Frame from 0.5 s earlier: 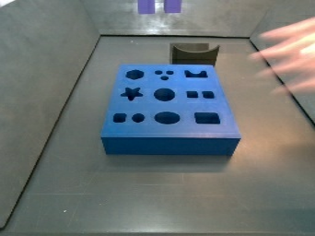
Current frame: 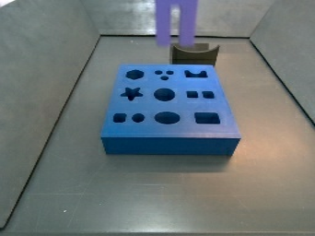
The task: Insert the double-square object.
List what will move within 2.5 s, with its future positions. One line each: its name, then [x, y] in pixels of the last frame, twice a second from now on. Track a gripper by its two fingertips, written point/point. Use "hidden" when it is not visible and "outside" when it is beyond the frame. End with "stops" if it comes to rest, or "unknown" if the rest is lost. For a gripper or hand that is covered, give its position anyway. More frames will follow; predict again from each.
purple double-square peg: [176, 13] [193, 46] [202, 65] [202, 69] [204, 75] [205, 85]
robot gripper: outside [173, 44]/[214, 43] [185, 64]/[221, 64] [185, 68]/[221, 68] [187, 74]/[222, 73] [189, 83]/[222, 82]

